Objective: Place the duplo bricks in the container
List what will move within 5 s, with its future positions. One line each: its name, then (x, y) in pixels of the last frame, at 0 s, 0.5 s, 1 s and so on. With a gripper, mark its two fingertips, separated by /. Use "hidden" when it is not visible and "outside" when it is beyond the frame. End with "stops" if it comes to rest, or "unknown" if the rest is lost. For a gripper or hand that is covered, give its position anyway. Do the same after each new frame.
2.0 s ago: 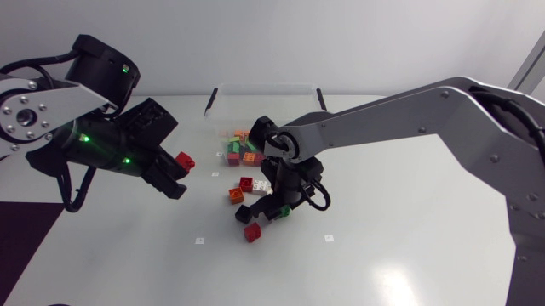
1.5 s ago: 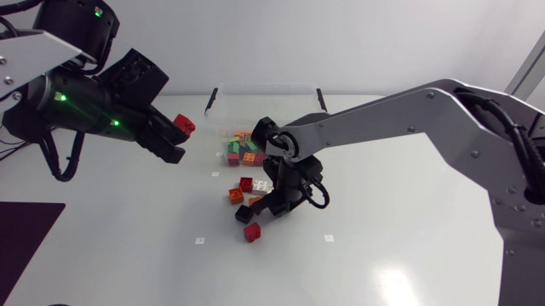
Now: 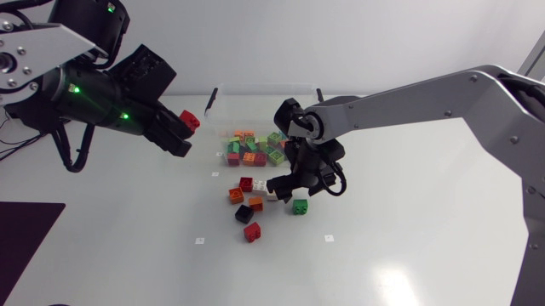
red duplo brick: (189, 121) (189, 121) (189, 121) (190, 119) (201, 109) (231, 99) (255, 136) (263, 150) stops
green duplo brick: (300, 207) (300, 207) (300, 207) (307, 202) (316, 174) (317, 130) (304, 108) (296, 108) (294, 131) (295, 136) (295, 136)
robot's left gripper: (183, 132)/(191, 139) (183, 132)/(191, 139) (183, 132)/(191, 139) (184, 132)/(192, 139) (196, 122)/(203, 128) (228, 97)/(235, 102) (221, 97)/(239, 107) (193, 94)/(219, 115) (205, 150)/(219, 180) (220, 183)/(227, 211) (234, 181)/(239, 207)
robot's right gripper: (285, 205)/(312, 198) (292, 206)/(319, 204) (291, 207)/(312, 206) (300, 210)/(312, 209) (313, 177)/(326, 177) (312, 131)/(325, 131) (296, 102)/(309, 103) (289, 102)/(301, 102) (279, 103)/(306, 101) (292, 115)/(324, 108) (297, 171)/(325, 157)

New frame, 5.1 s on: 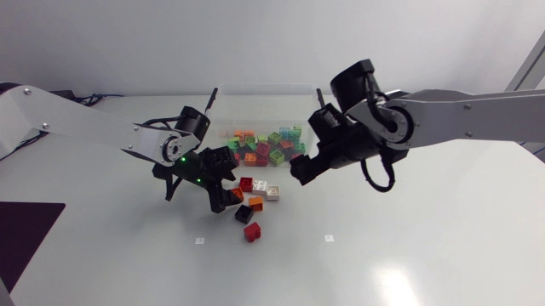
orange duplo brick: (236, 196) (233, 196) (222, 200) (209, 186) (209, 177) (213, 139) (234, 104) (246, 136) (246, 148) (244, 151) (244, 151)
white duplo brick: (272, 193) (272, 193) (272, 193) (272, 193) (272, 193) (274, 190) (288, 161) (291, 115) (286, 106) (280, 107) (279, 125)
robot's left gripper: (235, 182)/(240, 207) (239, 190)/(241, 200) (223, 200)/(225, 210) (213, 183)/(215, 194) (211, 177)/(213, 189) (214, 129)/(219, 140) (232, 94)/(239, 102) (235, 91)/(250, 104) (210, 86)/(234, 113) (220, 159)/(231, 196) (231, 192)/(229, 228)
robot's right gripper: (290, 177)/(318, 162) (273, 203)/(293, 181) (273, 210)/(284, 187) (275, 207)/(283, 186) (272, 208)/(275, 195) (279, 204)/(281, 194) (289, 175)/(293, 164) (290, 129)/(297, 120) (280, 105)/(288, 99) (273, 103)/(283, 98) (280, 114)/(303, 102)

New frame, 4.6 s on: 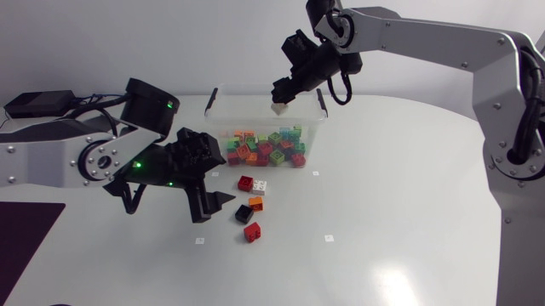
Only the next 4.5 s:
white duplo brick: (279, 107) (278, 130) (278, 153) (278, 153) (278, 153) hidden hidden hidden hidden hidden
black duplo brick: (244, 214) (244, 214) (244, 214) (244, 219) (243, 225) (235, 221) (227, 216) (216, 208) (190, 188) (175, 175)
robot's left gripper: (225, 166)/(234, 204) (235, 192)/(231, 228) (246, 204)/(237, 237) (243, 217)/(235, 240) (232, 223)/(228, 237) (243, 214)/(243, 239) (243, 227)/(244, 240) (215, 205)/(217, 217) (181, 179)/(186, 190) (175, 171)/(180, 181)
robot's right gripper: (273, 104)/(287, 97) (283, 118)/(307, 104) (299, 163)/(320, 143) (277, 199)/(302, 175) (270, 222)/(297, 200) (278, 225)/(305, 202) (281, 230)/(309, 207) (257, 250)/(288, 227) (244, 247)/(273, 226) (247, 241)/(267, 227)

